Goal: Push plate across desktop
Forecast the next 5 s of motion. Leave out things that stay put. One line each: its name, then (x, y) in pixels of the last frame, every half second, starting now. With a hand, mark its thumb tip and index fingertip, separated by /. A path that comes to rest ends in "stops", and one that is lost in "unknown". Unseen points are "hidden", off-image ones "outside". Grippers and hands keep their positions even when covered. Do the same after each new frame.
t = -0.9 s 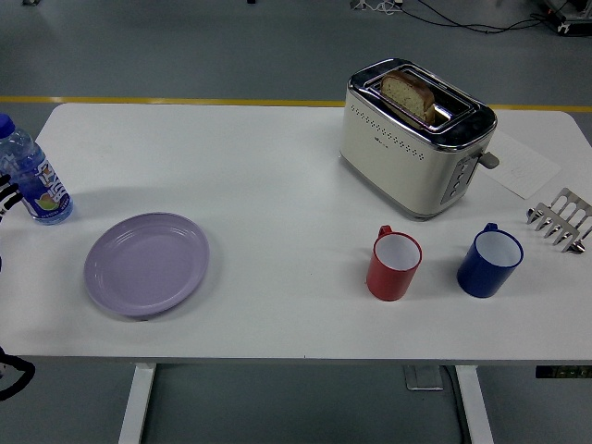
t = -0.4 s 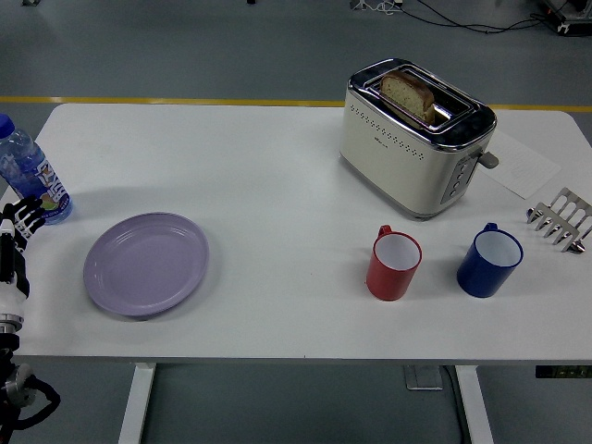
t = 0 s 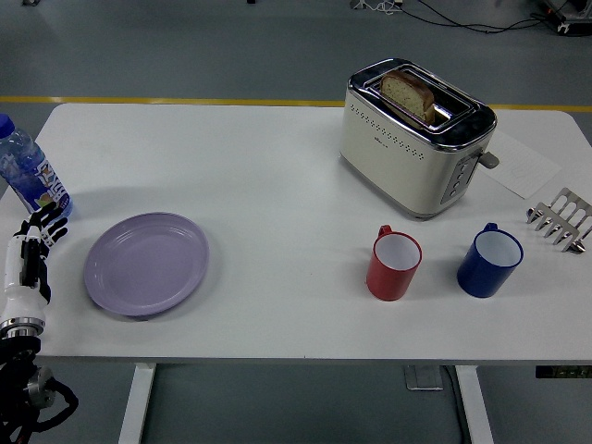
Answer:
purple plate: (146, 265) (146, 265) (147, 264) (161, 259) (185, 254) (221, 256) (257, 263) (282, 270) stops
black and white robot hand: (34, 228)/(54, 204) (51, 236)/(70, 213) (69, 232)/(88, 209) (91, 226)/(111, 204) (116, 220)/(137, 198) (153, 217)/(176, 197) (192, 217)/(216, 199) (220, 222)/(246, 205) (201, 213)/(225, 195) (78, 181)/(104, 161) outside

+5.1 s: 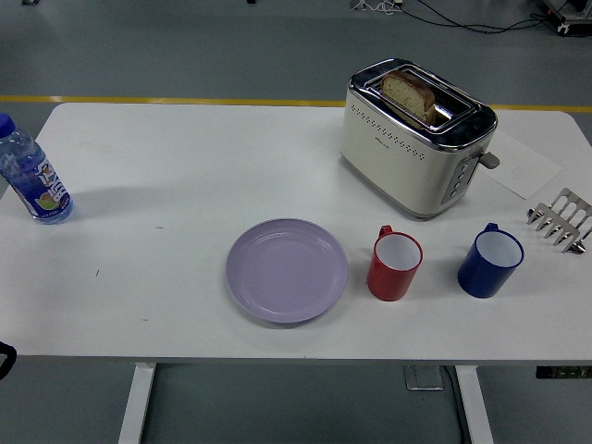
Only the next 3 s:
black and white robot hand: outside (0, 218)/(10, 190) (24, 256)/(56, 224) (32, 254)/(59, 218) (28, 253)/(55, 216) stops

